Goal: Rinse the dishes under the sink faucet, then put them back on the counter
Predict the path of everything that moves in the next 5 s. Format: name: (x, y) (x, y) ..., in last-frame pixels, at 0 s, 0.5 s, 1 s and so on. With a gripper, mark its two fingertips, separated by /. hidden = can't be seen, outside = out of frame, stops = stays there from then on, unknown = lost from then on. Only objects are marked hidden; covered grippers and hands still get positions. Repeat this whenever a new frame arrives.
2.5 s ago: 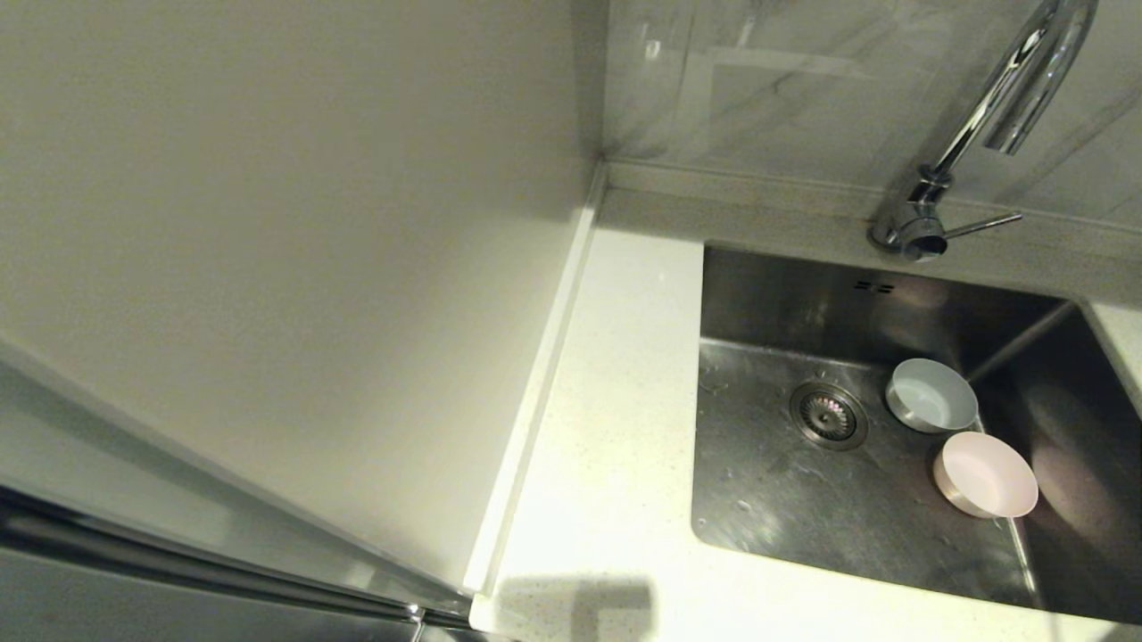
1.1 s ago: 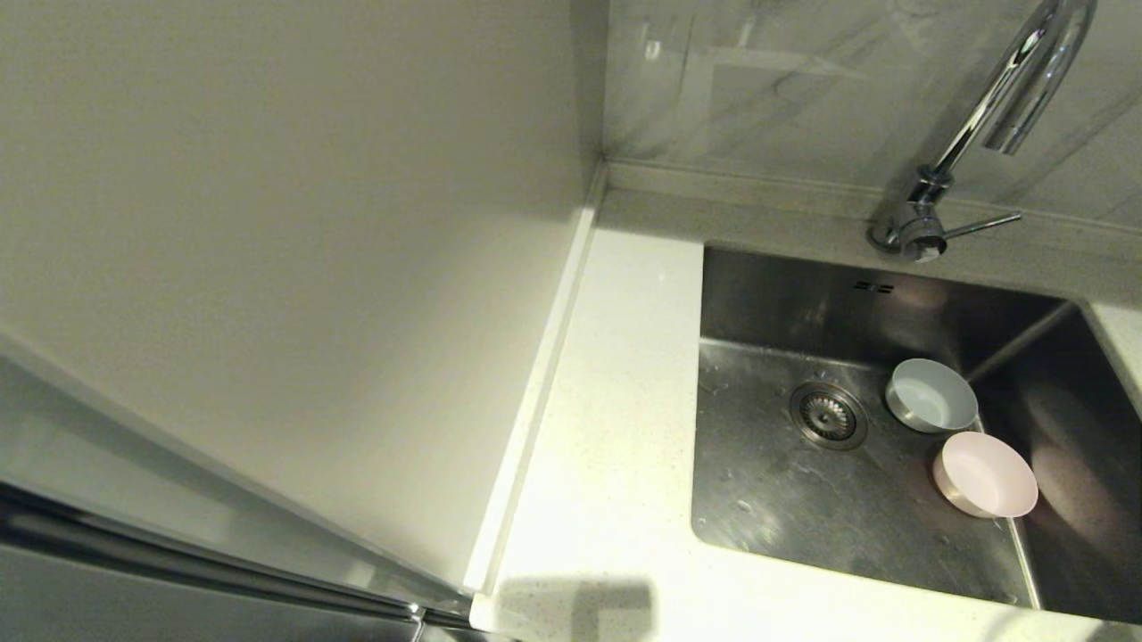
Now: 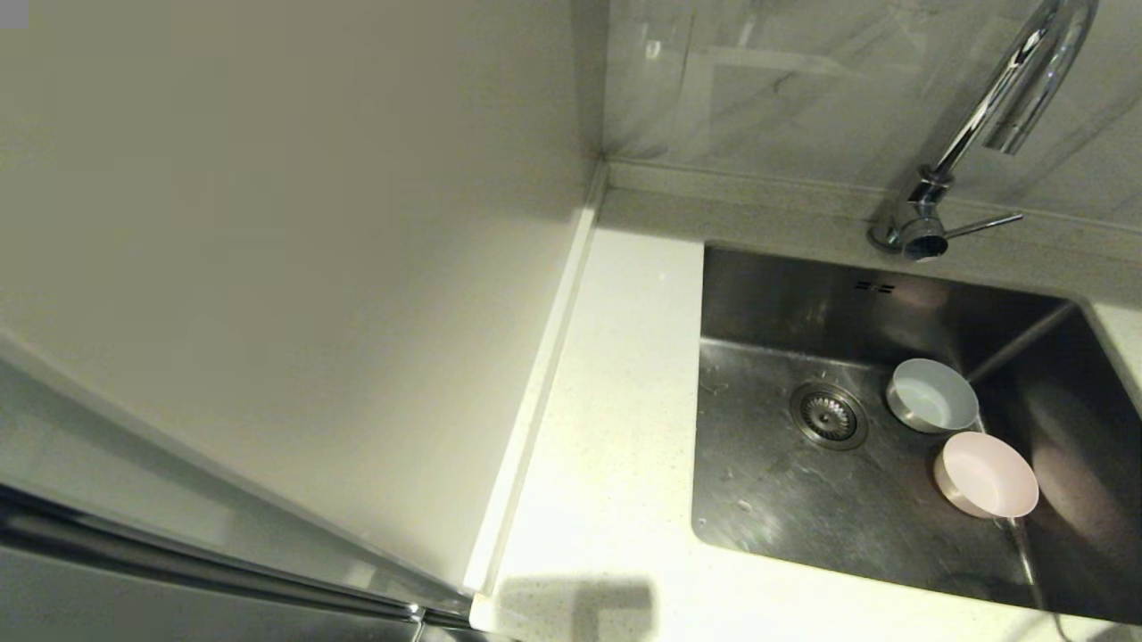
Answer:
purple plate: hidden hidden (1115, 489) (1031, 481) (948, 473) (915, 482) (883, 492) (894, 503) (888, 507) (873, 510) (873, 510)
robot's right gripper: outside outside (1060, 506)/(1064, 506) (976, 486)/(978, 485) (911, 482)/(913, 481) (871, 477)/(873, 477) (846, 487)/(847, 486) (846, 505)/(848, 505) (843, 511)/(860, 508) (833, 501)/(878, 494) (856, 505)/(916, 495)

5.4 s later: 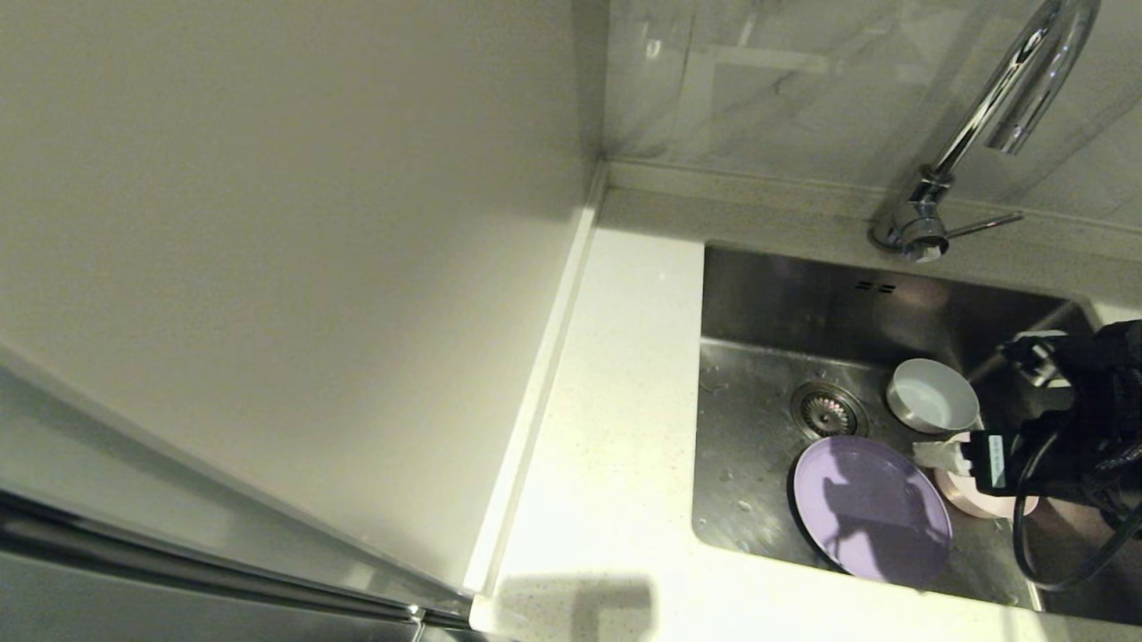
robot's right gripper: (920, 459)/(1006, 457) (1133, 441)/outside outside outside (1096, 307)/(1099, 308) (1059, 212)/(1061, 212) (1019, 199)/(1021, 199) (1007, 199)/(1009, 199) (1012, 217)/(1014, 218) (1017, 218)/(1019, 219) (1092, 147)/(1095, 148)

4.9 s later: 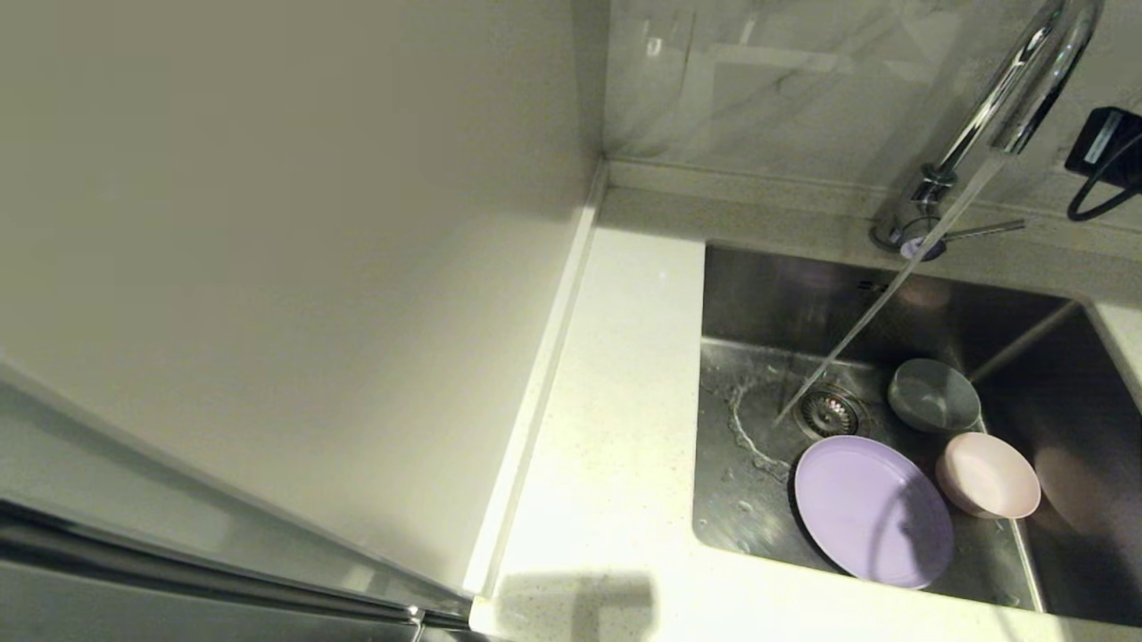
robot's right gripper: (1061, 164)/(1063, 165) outside outside outside outside outside outside outside stops

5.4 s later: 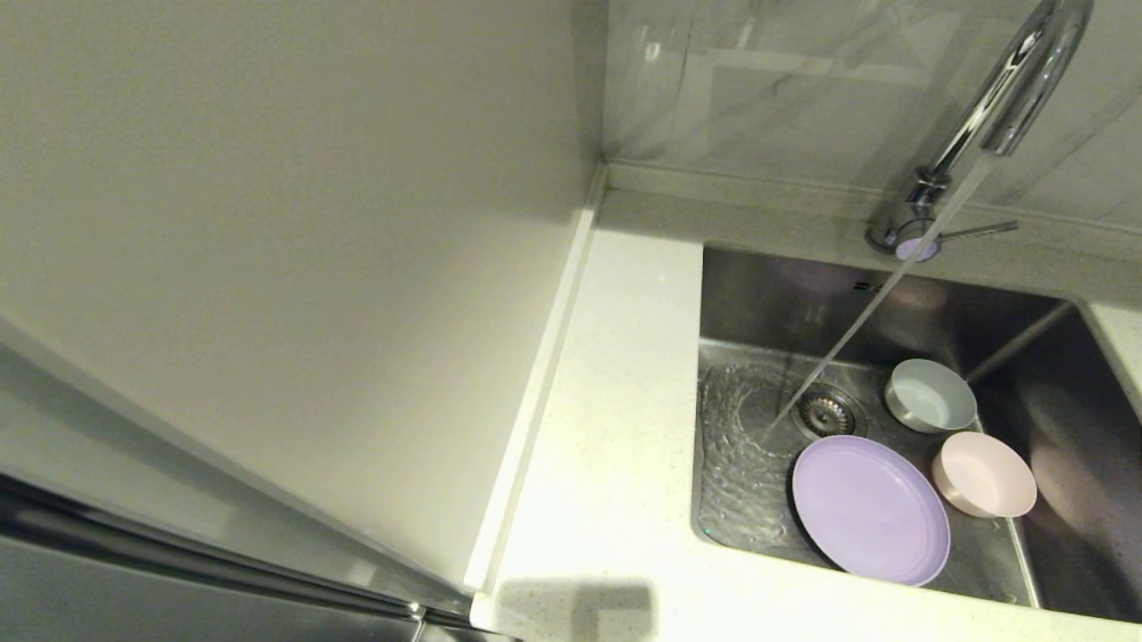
robot's right gripper: outside outside outside outside outside (1113, 272)/(1114, 275) (1066, 250)/(1066, 252) (1032, 263)/(1032, 265) (1015, 242)/(1015, 244) (1006, 240)/(1006, 242) (1000, 230)/(1000, 232)

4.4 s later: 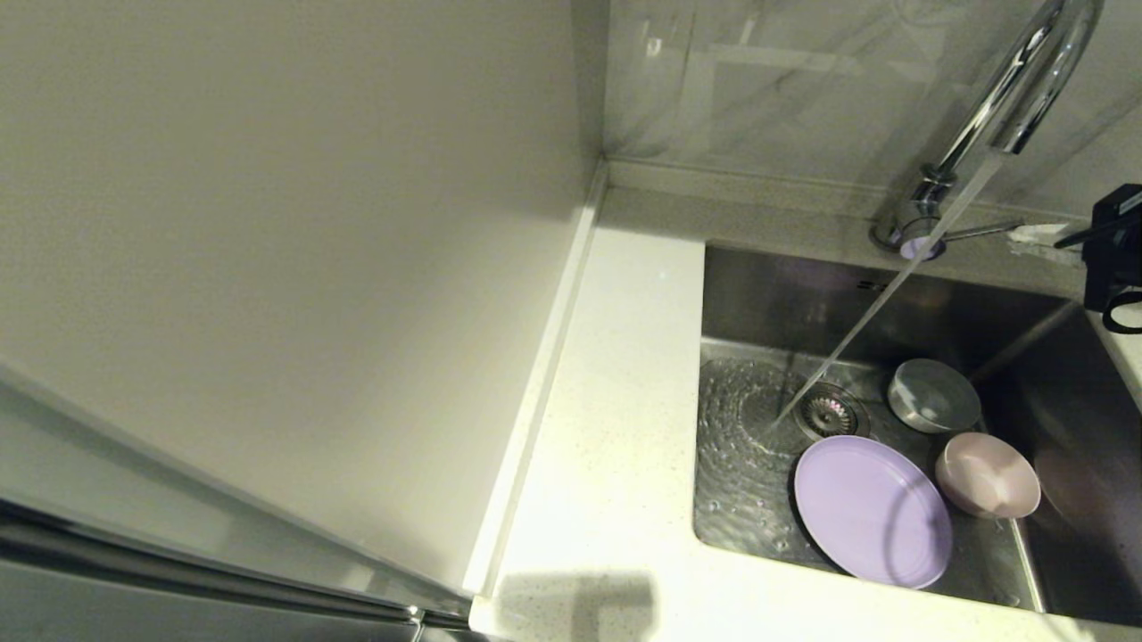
robot's right gripper: (1007, 243)/(1007, 245) (1001, 233)/(1001, 235) (997, 218)/(997, 220) (1006, 212)/(1006, 213) (1089, 215)/(1090, 218) outside outside (1053, 416)/(1078, 424) (984, 434)/(1041, 439) (949, 442)/(1004, 426) (931, 438)/(976, 406)

